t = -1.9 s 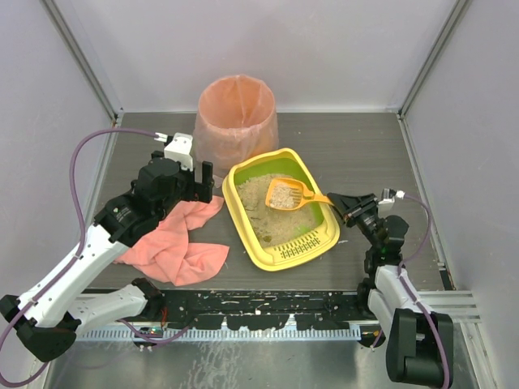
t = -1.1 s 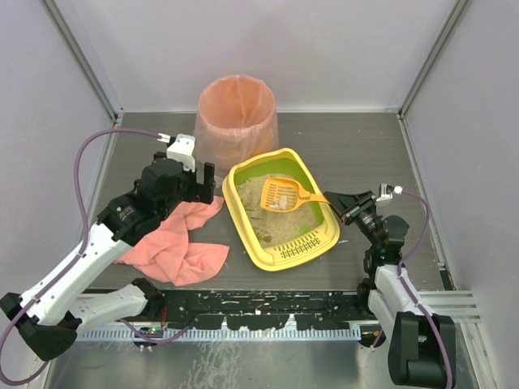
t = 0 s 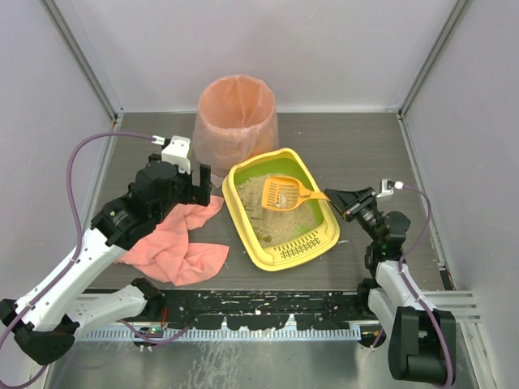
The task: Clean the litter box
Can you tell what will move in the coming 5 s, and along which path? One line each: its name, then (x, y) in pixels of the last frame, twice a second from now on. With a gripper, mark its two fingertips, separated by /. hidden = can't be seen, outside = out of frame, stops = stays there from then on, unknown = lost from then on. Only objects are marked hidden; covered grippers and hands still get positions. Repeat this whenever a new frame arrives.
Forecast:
orange slotted litter scoop: (292, 194) (291, 195) (289, 191) (284, 145) (270, 102) (256, 96) (255, 98) (289, 72) (301, 140) (290, 179) (285, 187)
robot's left gripper: (178, 176)/(211, 183) (177, 177)/(210, 184) (166, 180)/(199, 186) (158, 197)/(191, 201) (160, 201)/(193, 206) (161, 201)/(193, 206) (161, 201)/(193, 206) (164, 202)/(197, 207) (197, 194)/(225, 199) (220, 185)/(244, 190) (230, 188)/(249, 193)
robot's right gripper: (326, 190)/(326, 192) (324, 189)/(324, 192) (323, 186)/(323, 188) (329, 142)/(329, 145) (304, 98)/(305, 101) (277, 84)/(281, 83) (268, 90)/(273, 86) (302, 65)/(309, 63) (324, 133)/(330, 132) (304, 164)/(310, 164) (298, 170)/(303, 171)

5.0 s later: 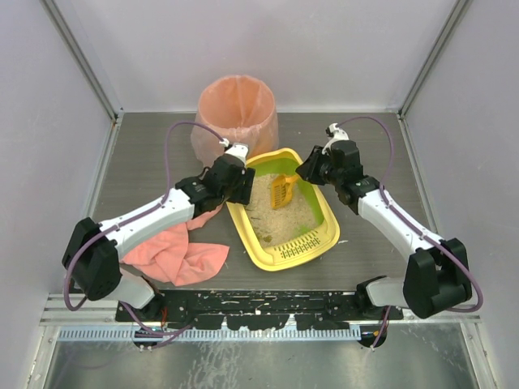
orange slotted litter scoop: (285, 188) (277, 190) (268, 193) (271, 190) (279, 190) (286, 189) (294, 187) (297, 190) (294, 193) stops
robot's left gripper: (230, 188)/(249, 193) (231, 187)/(248, 192) (231, 188)/(247, 193) (231, 188)/(247, 193) (228, 176)/(254, 184) (185, 163)/(219, 170) (153, 184)/(188, 190) (154, 186)/(189, 192) stops
robot's right gripper: (297, 170)/(302, 171) (290, 175)/(295, 176) (280, 183)/(284, 186) (294, 180)/(297, 182) (308, 189)/(311, 191) (326, 182)/(327, 185) (325, 185)/(325, 188) (332, 187)/(331, 190) (330, 188)/(329, 191) stops

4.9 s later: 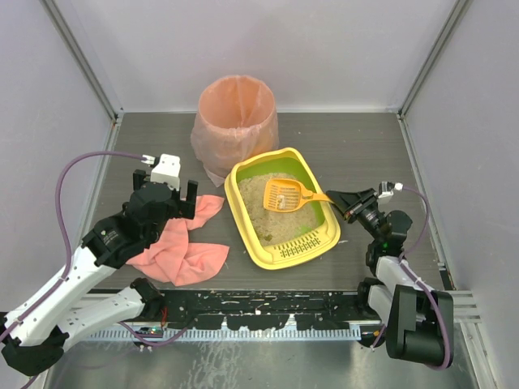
orange slotted litter scoop: (293, 195) (292, 190) (285, 147) (278, 106) (271, 100) (264, 95) (278, 100) (286, 155) (289, 196) (280, 193) (270, 195)
robot's left gripper: (158, 187)/(192, 194) (160, 190)/(194, 195) (168, 197)/(201, 200) (177, 209)/(208, 212) (177, 212)/(208, 214) (178, 213)/(208, 215) (200, 200)/(230, 203) (224, 186)/(250, 190) (232, 188)/(254, 192) (232, 190)/(252, 194) (232, 192)/(250, 197)
robot's right gripper: (329, 191)/(329, 194) (327, 186)/(327, 188) (325, 144)/(326, 146) (310, 94)/(311, 95) (290, 76)/(294, 76) (259, 89)/(264, 85) (300, 94)/(306, 93) (307, 168)/(313, 168) (300, 178)/(306, 179) (291, 178)/(297, 179) (284, 185)/(288, 188)

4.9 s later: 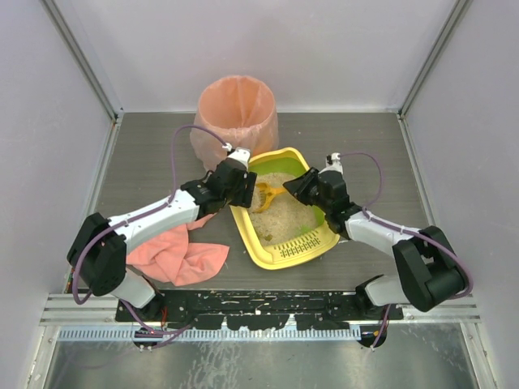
orange slotted litter scoop: (269, 194) (274, 198) (285, 196) (290, 190) (290, 190) (288, 191) (287, 187) (286, 150) (273, 99) (256, 96) (265, 85)
robot's left gripper: (232, 192)/(250, 196) (224, 185)/(251, 192) (185, 170)/(218, 175) (154, 187)/(189, 191) (158, 189)/(193, 193) (160, 190)/(194, 194) (161, 191)/(195, 195) (155, 193)/(189, 197) (155, 196)/(189, 199) (149, 200)/(183, 202) (148, 202)/(182, 203)
robot's right gripper: (285, 185)/(289, 188) (293, 188)/(297, 190) (314, 190)/(316, 193) (325, 185)/(324, 188) (325, 185)/(323, 188) (326, 186)/(326, 189) (322, 188)/(321, 191) (325, 149)/(324, 153) (306, 86)/(307, 89) (276, 84)/(280, 82) (257, 83)/(262, 78)

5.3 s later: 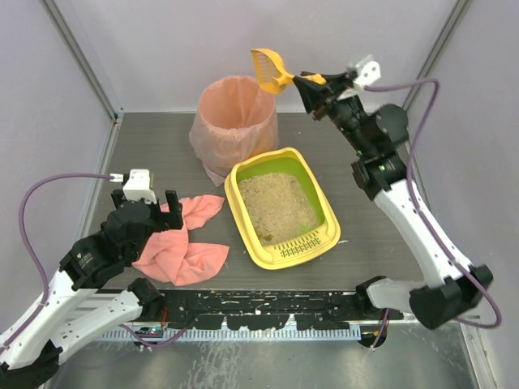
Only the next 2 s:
orange slotted litter scoop: (277, 73) (286, 139) (291, 208) (294, 215) (299, 223)
robot's left gripper: (148, 203)/(181, 203) (148, 207)/(181, 207) (152, 209)/(185, 209) (150, 210)/(183, 209) (136, 207)/(171, 205)
robot's right gripper: (295, 77)/(302, 73) (312, 159)/(318, 159) (308, 195)/(315, 196) (327, 193)/(350, 196) (348, 183)/(382, 182)

